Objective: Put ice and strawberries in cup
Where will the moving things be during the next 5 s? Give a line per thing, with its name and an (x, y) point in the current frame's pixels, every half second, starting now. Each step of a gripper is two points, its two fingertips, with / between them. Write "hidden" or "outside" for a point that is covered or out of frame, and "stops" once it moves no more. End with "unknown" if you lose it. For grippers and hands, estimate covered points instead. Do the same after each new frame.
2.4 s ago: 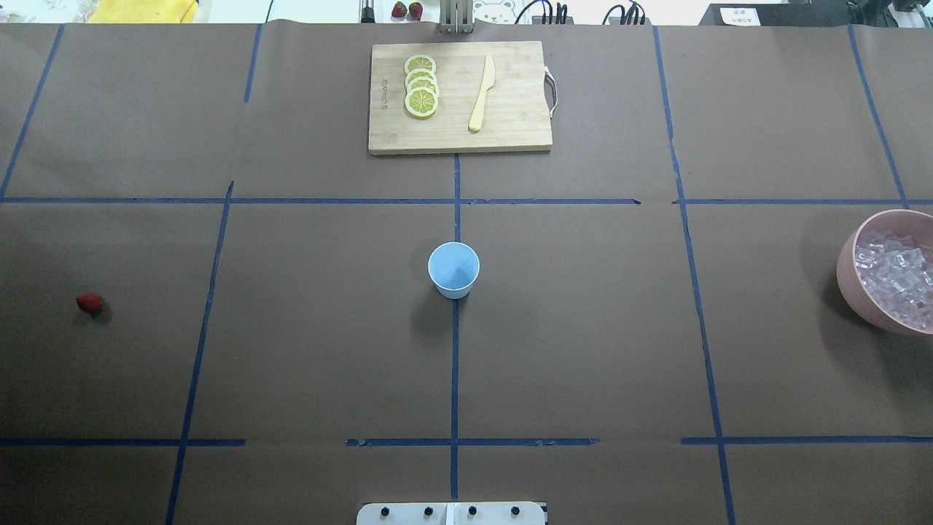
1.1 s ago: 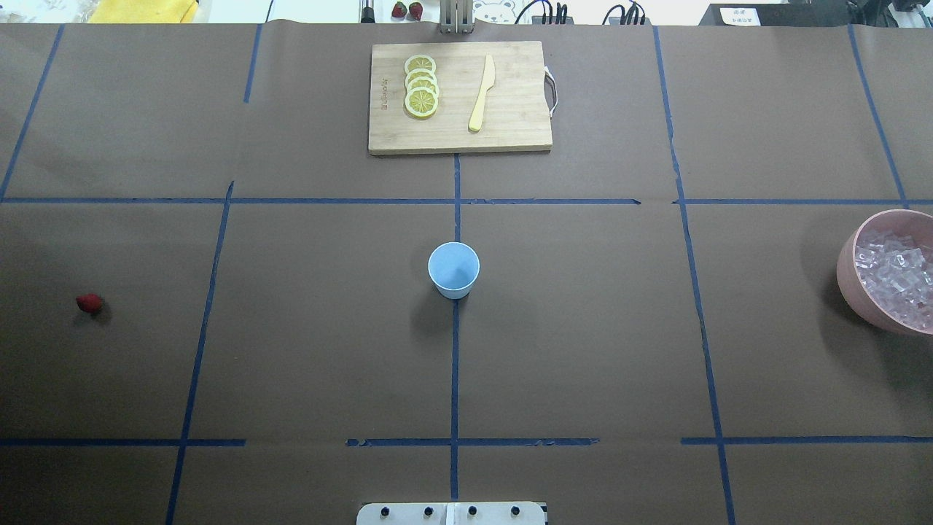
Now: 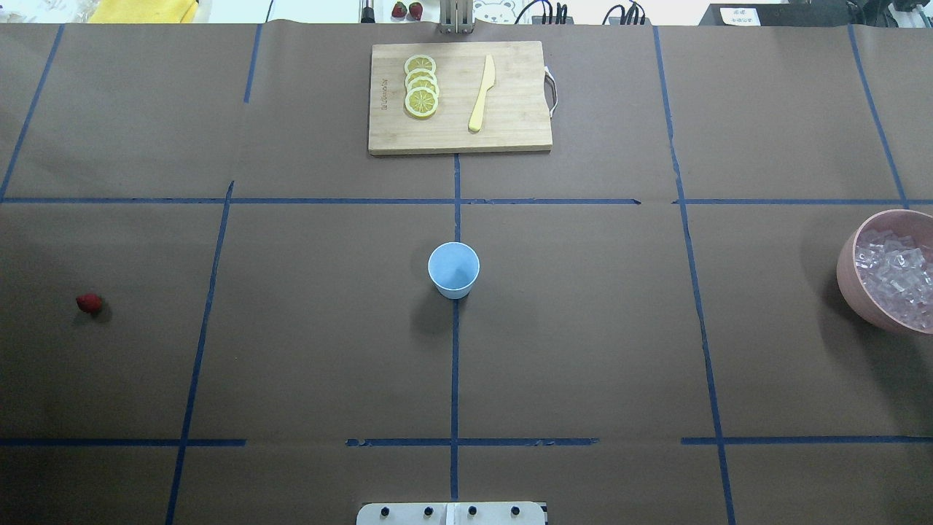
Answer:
clear ice cube: (927, 292) (927, 292) (927, 292) (927, 292) (927, 292) hidden hidden hidden (776, 209) (620, 217) (499, 245)
right gripper: outside outside outside (924, 284)/(932, 295) (922, 286)/(932, 295) (924, 283)/(932, 291) outside outside (767, 206)/(784, 213) (611, 214)/(629, 223) (489, 242)/(507, 250)

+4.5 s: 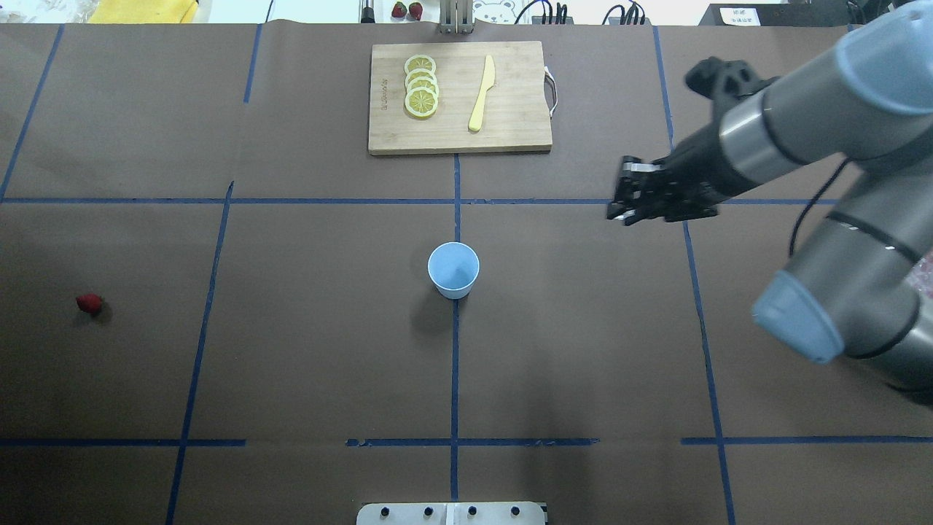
clear ice cube: (618, 217) (499, 245) (462, 265) (455, 278) stops
right gripper: (609, 214)/(627, 223) (489, 242)/(506, 250) (452, 262)/(471, 269) (435, 263)/(474, 278) (447, 254)/(496, 272) (556, 215)/(606, 236) (731, 234)/(783, 242) (831, 259)/(873, 261) (902, 281)/(932, 281) (895, 281)/(932, 283) (885, 287)/(932, 287)

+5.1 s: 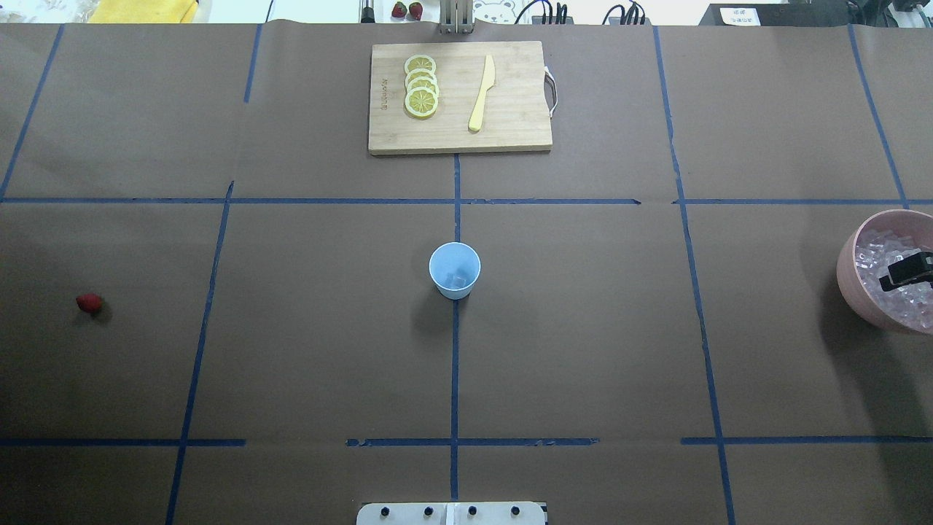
clear ice cube: (900, 287) (900, 287) (900, 287) (896, 270) (839, 251) (678, 238) (520, 255) (458, 268) (449, 275) stops
right gripper: (883, 287)/(932, 287) (885, 287)/(921, 287) (887, 286)/(911, 287) (886, 268)/(906, 270) (830, 248)/(849, 252) (667, 234)/(686, 242) (509, 252)/(528, 261) (448, 264)/(466, 272) (437, 258)/(474, 274) (457, 240)/(499, 261) (583, 222)/(631, 241)

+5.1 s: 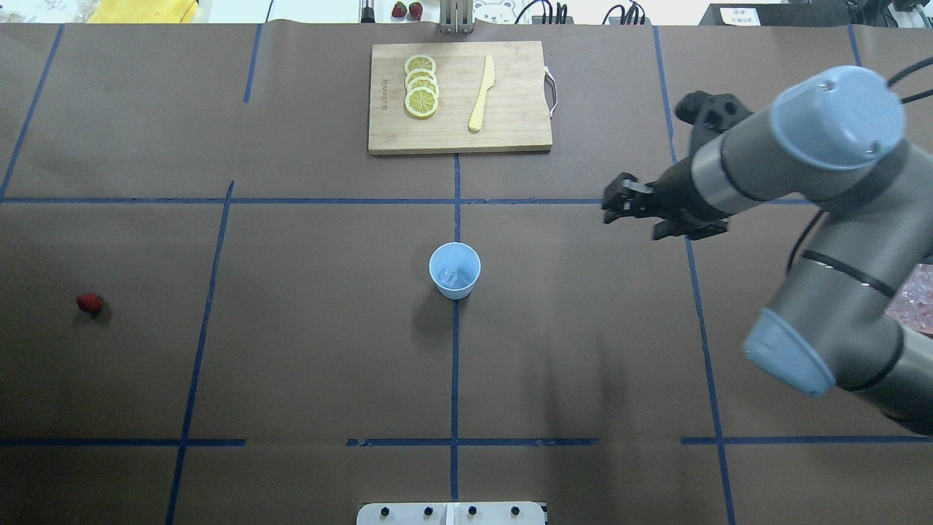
right gripper: (605, 220)/(655, 238) (781, 224)/(844, 231) (858, 240)/(901, 246) (907, 255)/(932, 260) (900, 257)/(932, 261) (890, 261)/(932, 264) (889, 264)/(928, 266) (893, 267)/(921, 268) (896, 267)/(917, 267) (898, 264)/(918, 264) (903, 251)/(922, 251)

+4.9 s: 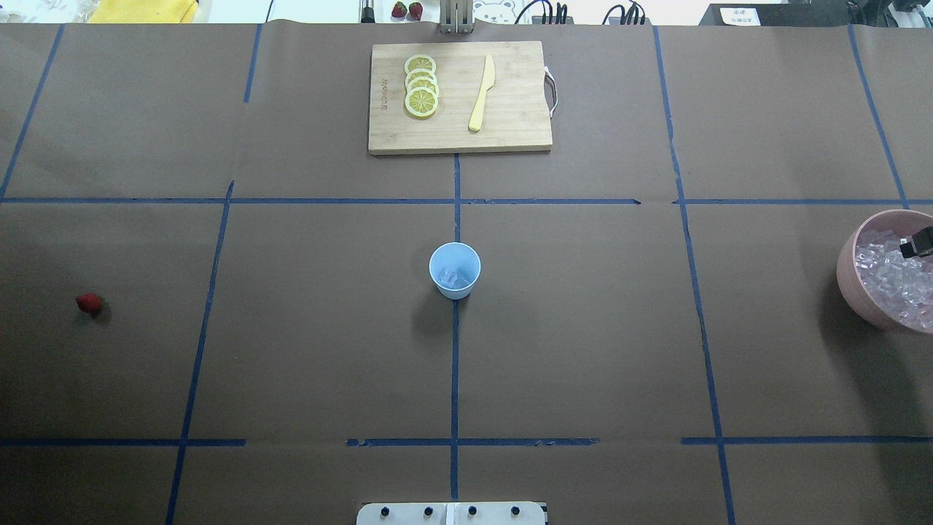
clear ice cube: (913, 255) (861, 224) (733, 211) (570, 245) (479, 267) (457, 272) stops
left gripper: outside outside outside outside outside outside outside outside outside (54, 252)/(48, 261) (69, 264)/(59, 275)
right gripper: (904, 255)/(923, 255) (852, 221)/(871, 226) (725, 206)/(742, 215) (561, 241)/(579, 251) (471, 262)/(487, 273) (450, 269)/(466, 278) (444, 269)/(470, 282) (439, 266)/(476, 286) (473, 255)/(514, 279) (584, 241)/(640, 271) (654, 237)/(715, 264)

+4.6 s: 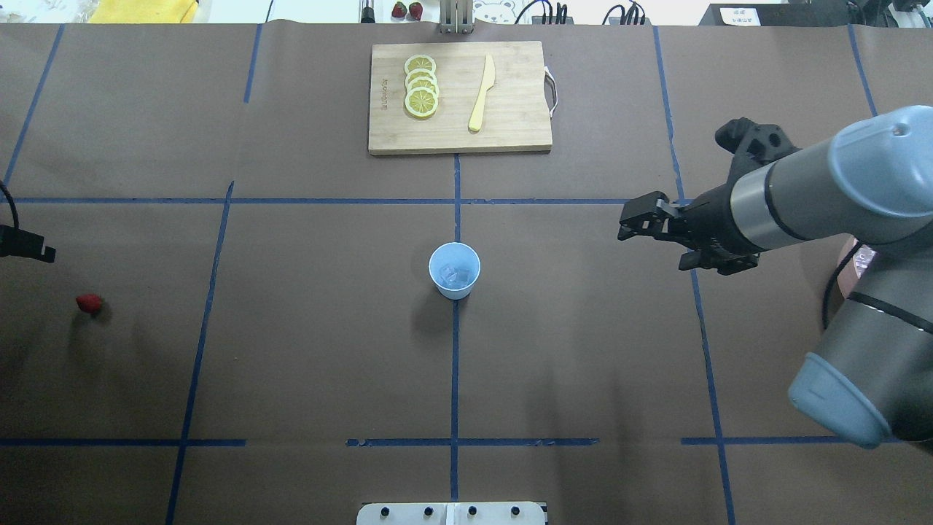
red strawberry: (90, 303) (90, 303) (90, 303) (91, 303) (98, 302) (144, 277) (310, 249) (454, 266) hidden hidden hidden
left gripper: (54, 252)/(48, 261) (76, 269)/(64, 281) (97, 286)/(79, 300) (114, 300)/(93, 315) (112, 297)/(102, 308) (160, 270)/(150, 283) (326, 242)/(313, 257) (467, 259)/(452, 274) (475, 253)/(456, 275) (479, 247)/(454, 277) (434, 236)/(414, 264)
right gripper: (620, 238)/(681, 268) (667, 237)/(729, 262) (715, 236)/(777, 256) (754, 235)/(816, 251) (755, 234)/(817, 250) (769, 222)/(833, 240) (804, 219)/(868, 233) (823, 223)/(888, 235) (824, 224)/(890, 235) (825, 224)/(891, 236) (855, 218)/(903, 231)

